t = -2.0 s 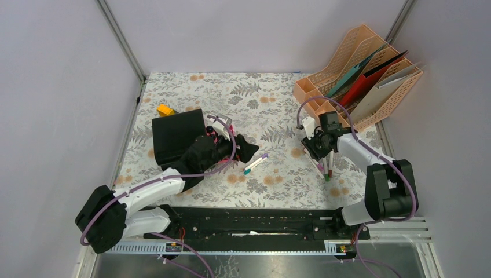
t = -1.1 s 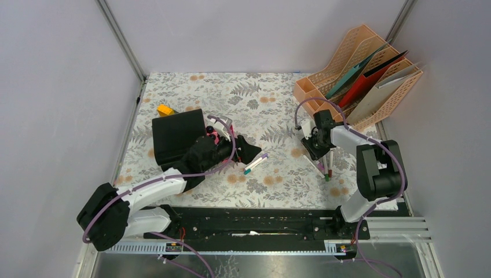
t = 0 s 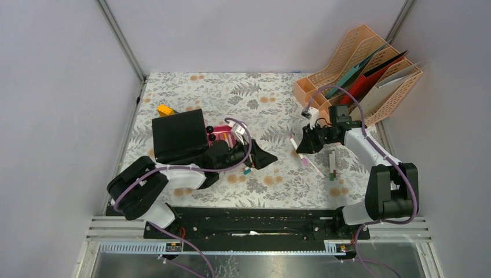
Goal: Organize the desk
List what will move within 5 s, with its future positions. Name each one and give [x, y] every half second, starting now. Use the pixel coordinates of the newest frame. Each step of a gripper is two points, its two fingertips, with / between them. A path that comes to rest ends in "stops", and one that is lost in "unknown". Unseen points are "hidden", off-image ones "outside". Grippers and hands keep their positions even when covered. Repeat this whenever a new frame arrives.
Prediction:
pink-capped marker: [298, 151] [295, 147] [292, 144] [292, 144] [288, 143] hidden hidden hidden hidden hidden hidden
robot's left gripper: [267, 153]/[277, 157] [282, 156]/[291, 158] [292, 151]/[298, 153] [298, 151]/[299, 151] [295, 152]/[296, 152] [267, 149]/[268, 149] [236, 145]/[238, 145] [225, 145]/[227, 145] [222, 145]/[229, 145] [226, 147]/[235, 147] [233, 150]/[252, 152]
robot's right gripper: [297, 151]/[298, 150] [291, 145]/[291, 144] [290, 143]/[290, 142] [291, 142]/[291, 142] [291, 145]/[291, 142] [295, 149]/[300, 141] [298, 150]/[304, 142] [298, 150]/[304, 142] [298, 150]/[304, 142] [299, 150]/[305, 142] [303, 150]/[311, 142]

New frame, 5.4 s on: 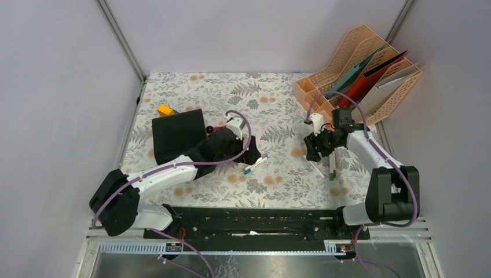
all-white marker: [314, 166] [314, 166] [312, 166] [310, 165] [305, 160] [301, 154] [300, 154] [298, 154] hidden hidden hidden
robot's left gripper: [242, 149]/[260, 154] [243, 142]/[260, 148] [246, 142]/[261, 147] [261, 151]/[271, 154] [278, 164]/[287, 167] [293, 165]/[302, 168] [301, 158]/[307, 159] [306, 158]/[307, 158] [295, 159]/[296, 160] [272, 152]/[274, 152] [245, 149]/[247, 149]
robot's right gripper: [307, 159]/[316, 150] [307, 166]/[314, 158] [311, 161]/[312, 160] [305, 162]/[307, 161] [299, 151]/[300, 150] [297, 147]/[297, 147] stops

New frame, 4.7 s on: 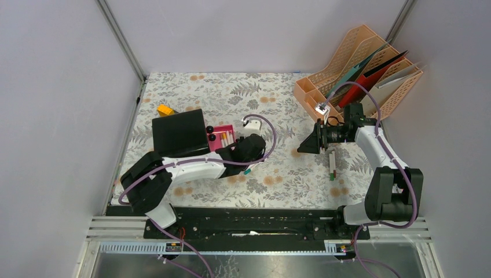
robot's left gripper: [259, 149]/[261, 150] [235, 147]/[237, 147] [223, 141]/[228, 140] [219, 141]/[237, 140] [231, 144]/[251, 147] [244, 150]/[258, 156] [250, 157]/[256, 160] [252, 160]/[256, 162] [251, 158]/[259, 163] [251, 156]/[255, 159] [252, 158]/[255, 160]

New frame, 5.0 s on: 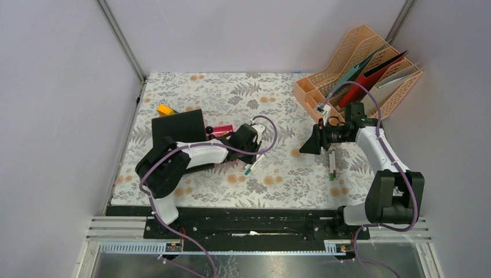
robot's left gripper: [253, 158]/[256, 160] [257, 160]/[257, 160] [254, 145]/[254, 145] [234, 140]/[234, 140] [222, 141]/[226, 141] [223, 141]/[239, 143] [235, 143]/[254, 149] [248, 146]/[264, 155] [250, 146]/[266, 156] [250, 148]/[265, 158] [247, 149]/[262, 160]
robot's right gripper: [299, 150]/[303, 145] [299, 150]/[303, 145] [300, 151]/[303, 145] [300, 151]/[303, 146] [300, 151]/[304, 146] [303, 151]/[309, 145] [324, 157]/[334, 150] [332, 165]/[339, 161] [333, 167]/[338, 164] stops

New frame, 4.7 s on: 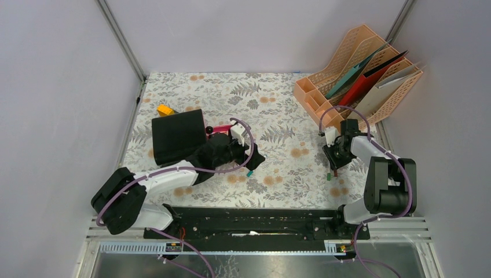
brown-capped marker: [334, 162] [333, 162] [329, 160] [325, 158] [318, 154] [308, 150] [297, 147] [289, 144] [284, 145] [280, 145] [261, 141]
robot's left gripper: [250, 147]/[265, 158] [247, 148]/[262, 159] [244, 150]/[259, 161] [242, 143]/[257, 154] [249, 146]/[262, 157] [262, 145]/[271, 152] [281, 140]/[287, 143] [287, 138]/[292, 140] [290, 139]/[290, 139] [285, 139]/[285, 139] [262, 133]/[262, 133]
robot's right gripper: [333, 168]/[337, 166] [333, 167]/[335, 166] [330, 165]/[332, 164] [326, 164]/[328, 163] [323, 158]/[325, 157] [308, 142]/[310, 141] [298, 146]/[298, 145] [291, 151]/[291, 150] [290, 153]/[290, 152] [289, 156]/[291, 150] [291, 156]/[294, 149]

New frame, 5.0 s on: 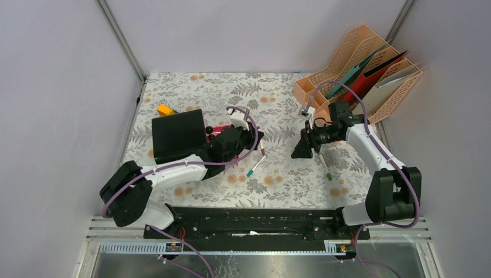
brown-capped marker: [260, 141] hidden hidden hidden hidden hidden hidden [226, 144] stops
robot's left gripper: [262, 132]/[262, 133] [235, 130]/[235, 130] [222, 133]/[225, 133] [216, 132]/[236, 134] [223, 128]/[244, 131] [238, 138]/[256, 142] [247, 148]/[263, 155] [249, 159]/[263, 164] [258, 164]/[262, 166] [261, 164]/[261, 164] [258, 159]/[258, 159]
robot's right gripper: [291, 156]/[294, 149] [292, 156]/[296, 149] [292, 156]/[296, 149] [293, 156]/[296, 149] [293, 157]/[297, 149] [295, 156]/[299, 148] [298, 156]/[303, 148] stops

